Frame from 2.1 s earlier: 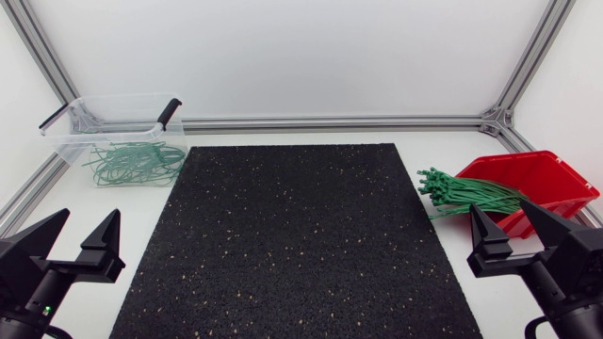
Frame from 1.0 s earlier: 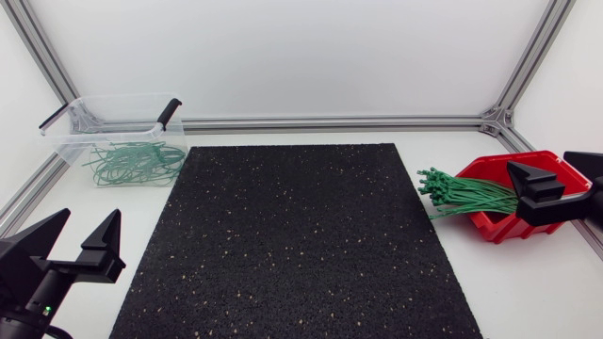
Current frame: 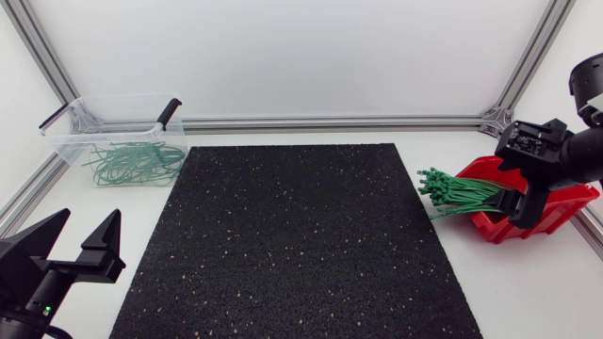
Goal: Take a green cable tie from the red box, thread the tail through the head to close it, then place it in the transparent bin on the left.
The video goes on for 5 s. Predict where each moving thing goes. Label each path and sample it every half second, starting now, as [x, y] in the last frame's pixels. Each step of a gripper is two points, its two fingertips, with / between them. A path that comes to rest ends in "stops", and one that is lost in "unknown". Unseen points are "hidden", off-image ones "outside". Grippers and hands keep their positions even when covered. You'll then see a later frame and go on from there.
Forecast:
green cable tie: [481, 209] [486, 214] [492, 219] [495, 224] [493, 225] [493, 225] [493, 225] [493, 225] [508, 205] [528, 164] hidden
robot's right gripper: [480, 205]/[496, 169] [474, 243]/[473, 207] [468, 257]/[465, 220] [483, 258]/[479, 216] [483, 267]/[476, 226] [472, 262]/[465, 225] [471, 249]/[468, 230] [468, 237]/[467, 231] [469, 218]/[469, 218] [493, 131]/[493, 131] [447, 212]/[447, 212]

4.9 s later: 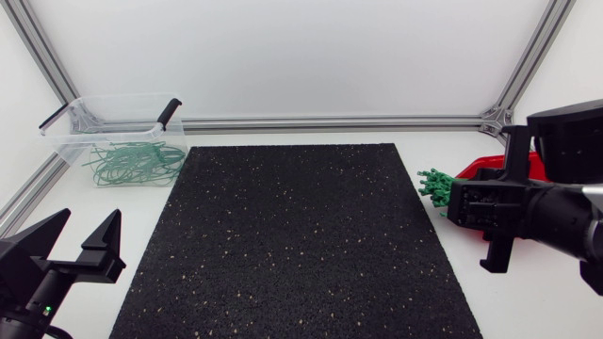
green cable tie: hidden hidden hidden [358, 270] [348, 268] [338, 266] [331, 261] [330, 257] stops
robot's left gripper: [72, 211]/[125, 212] [74, 210]/[127, 212] [79, 210]/[132, 213] [106, 215]/[150, 223] [121, 171]/[142, 173] [211, 181]/[226, 191] [277, 183]/[296, 197] [312, 175]/[335, 184] [317, 170]/[336, 175] [325, 172]/[332, 173] [329, 177]/[332, 177]
robot's right gripper: [457, 187]/[457, 187] [398, 270]/[398, 270] [352, 238]/[352, 238] [332, 240]/[332, 240] [325, 229]/[325, 229] [312, 230]/[312, 230] [305, 221]/[305, 221] [306, 210]/[306, 210] stops

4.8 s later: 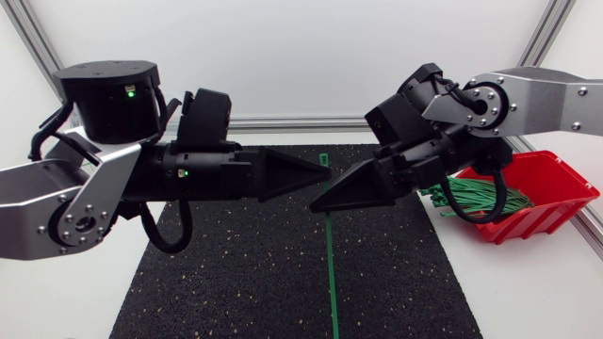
green cable tie: [331, 256] [329, 257] [326, 257] [303, 245] [274, 231] [256, 223] stops
robot's left gripper: [328, 176]/[333, 177] [330, 178]/[332, 178] [331, 178]/[331, 178] [330, 181]/[330, 181] [274, 131]/[274, 131] [253, 122]/[253, 122] [252, 123]/[252, 123] [250, 124]/[250, 124] [252, 124]/[252, 124] [253, 128]/[253, 128] [254, 130]/[254, 130]
robot's right gripper: [307, 211]/[307, 211] [307, 210]/[307, 210] [305, 211]/[305, 211] [301, 217]/[300, 217] [336, 205]/[338, 191] [358, 252]/[364, 220] [356, 244]/[362, 201] [360, 246]/[359, 202] [352, 231]/[345, 185] [336, 224]/[326, 177] [302, 237]/[282, 190]

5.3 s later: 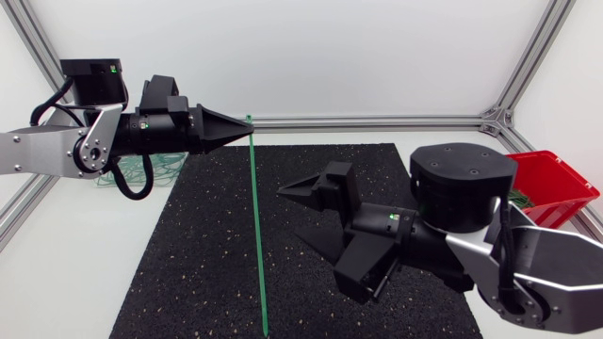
green cable tie: [258, 226] [262, 233] [264, 237] [264, 237] [261, 238] [261, 240] [262, 241] [265, 242] [269, 238] [272, 232] [272, 233]
robot's left gripper: [255, 131]/[255, 131] [263, 139]/[263, 139] [267, 146]/[267, 146] [266, 146]/[266, 146] [265, 146]/[265, 146] [266, 150]/[266, 150] [268, 152]/[268, 152] [268, 152]/[268, 152] [269, 153]/[269, 153] [272, 155]/[272, 155] [273, 163]/[273, 163]
robot's right gripper: [293, 233]/[276, 190] [287, 255]/[272, 227] [274, 275]/[256, 254] [271, 306]/[252, 289] [270, 307]/[252, 291] [259, 310]/[255, 307] [257, 310]/[255, 309] [260, 313]/[259, 313] [261, 295]/[261, 295] [264, 274]/[264, 274] [259, 280]/[259, 280]

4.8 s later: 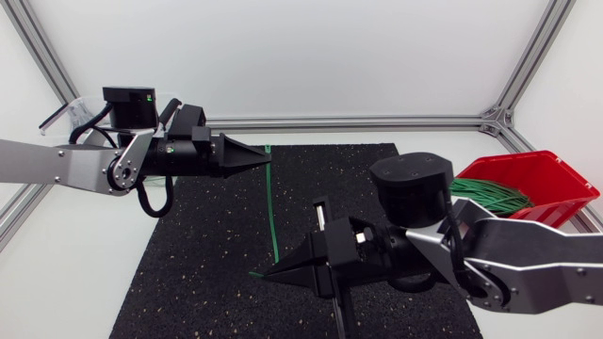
green cable tie: [272, 231] [271, 235] [290, 244] [307, 268] [308, 254] [306, 235] [303, 220] stops
robot's left gripper: [272, 161]/[272, 160] [274, 165]/[274, 165] [286, 175]/[286, 175] [297, 188]/[298, 188] [301, 200]/[301, 200] [282, 155]/[282, 155] [288, 148]/[288, 148] [290, 151]/[290, 151] [289, 150]/[289, 150] [295, 154]/[295, 154] [303, 166]/[303, 166]
robot's right gripper: [260, 278]/[260, 278] [264, 263]/[264, 263] [275, 220]/[275, 220] [284, 217]/[284, 217] [280, 201]/[280, 201] [276, 151]/[276, 151] [267, 148]/[267, 148] [268, 149]/[268, 149] [272, 150]/[272, 150] [272, 149]/[272, 149] [265, 125]/[265, 125]

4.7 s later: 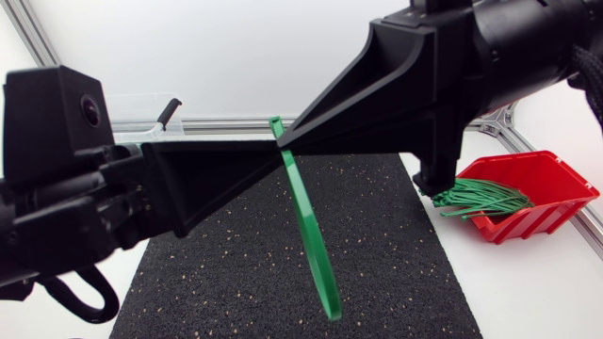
green cable tie: [306, 221] [302, 220] [297, 219] [298, 218] [311, 216] [309, 228] [301, 239] [294, 247] [298, 247] [294, 251] [289, 264]
robot's left gripper: [295, 153]/[295, 153] [300, 164]/[300, 164] [295, 157]/[295, 157] [293, 163]/[294, 163] [296, 169]/[296, 169] [293, 169]/[293, 169] [282, 197]/[282, 197] [288, 208]/[290, 212] [293, 214]/[296, 220] [291, 217]/[291, 218] [286, 227]/[286, 227]
robot's right gripper: [273, 147]/[273, 147] [263, 127]/[263, 127] [284, 139]/[284, 139] [271, 147]/[271, 147] [272, 128]/[284, 156] [280, 122]/[295, 158] [304, 104]/[313, 133] [289, 156]/[300, 177] [274, 180]/[284, 194] [274, 183]/[283, 195] [269, 205]/[275, 211]

